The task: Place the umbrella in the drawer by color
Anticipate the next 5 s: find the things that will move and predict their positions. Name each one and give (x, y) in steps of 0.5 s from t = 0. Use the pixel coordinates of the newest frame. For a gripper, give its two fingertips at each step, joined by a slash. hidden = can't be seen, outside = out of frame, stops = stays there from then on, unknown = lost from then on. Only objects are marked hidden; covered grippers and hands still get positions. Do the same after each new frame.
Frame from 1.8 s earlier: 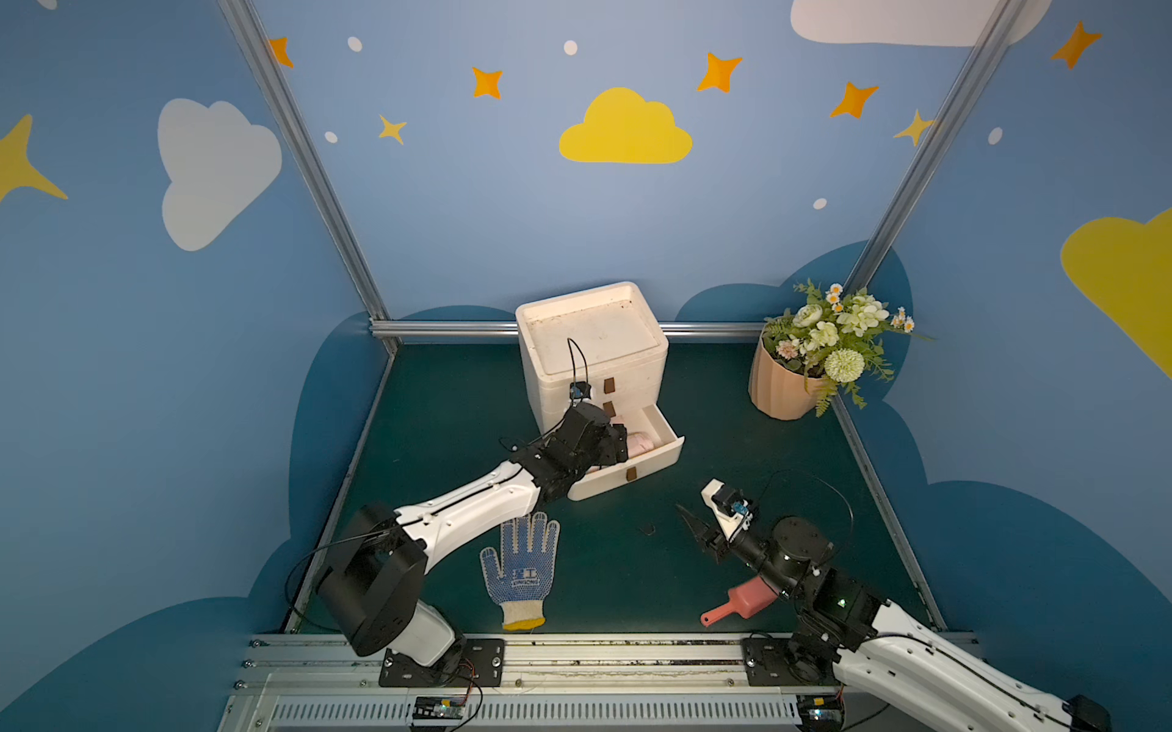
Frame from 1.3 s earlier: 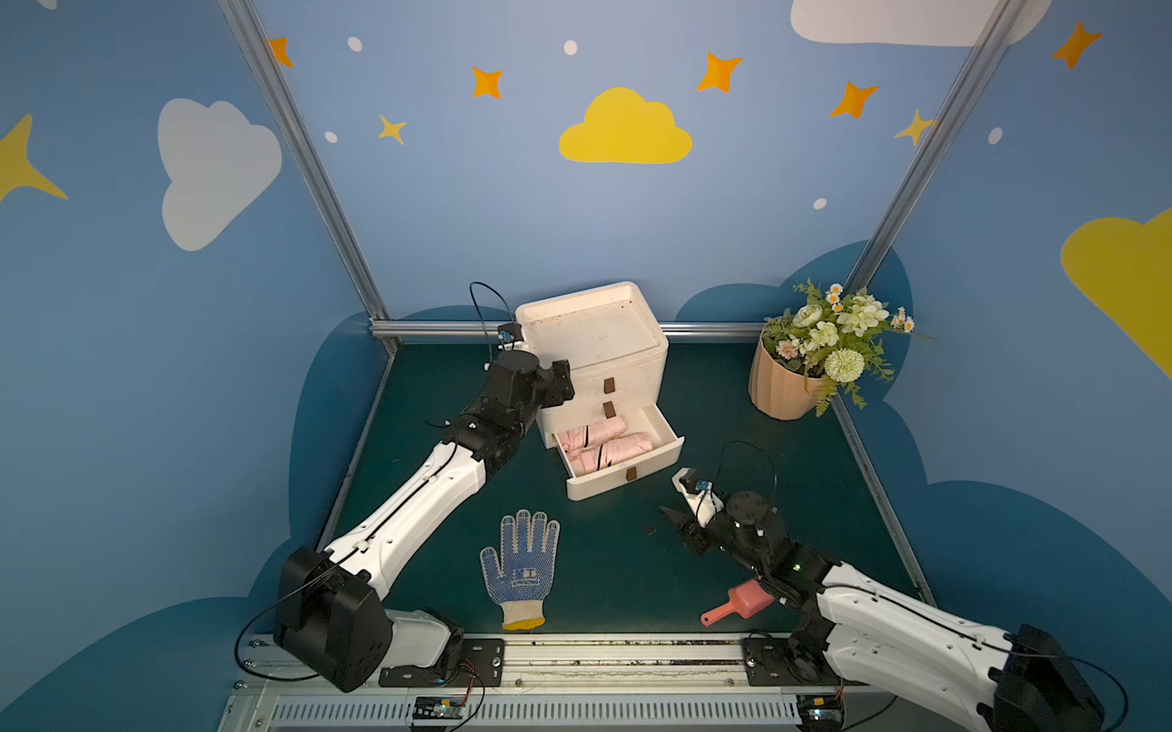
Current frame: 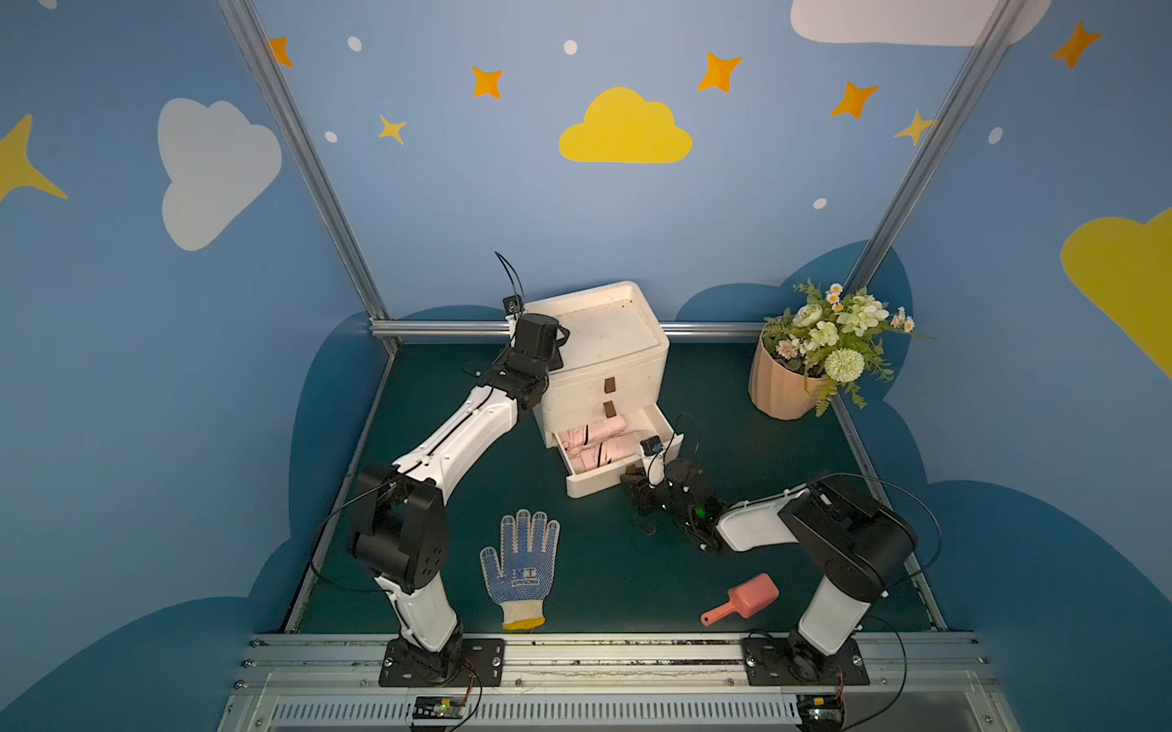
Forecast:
white drawer cabinet: (593, 362) (593, 363) (592, 364) (597, 367) (610, 376) (626, 393) (638, 411) stops
white drawer with brown tab: (615, 450) (609, 441) (603, 432) (603, 430) (609, 440) (621, 458) (632, 476) stops
left gripper: (553, 335)/(562, 359) (552, 339)/(561, 363) (552, 344)/(561, 368) (553, 350)/(561, 374) (560, 359)/(567, 385) (566, 374)/(576, 403) (571, 393)/(584, 423) (573, 425)/(574, 460) (497, 457)/(543, 463) (439, 472)/(513, 461) (428, 465)/(497, 459)
right gripper: (623, 478)/(667, 456) (614, 458)/(657, 440) (606, 438)/(648, 424) (626, 432)/(677, 420) (689, 430)/(755, 426) (737, 447)/(807, 448) (754, 471)/(820, 470) (750, 451)/(818, 447) stops

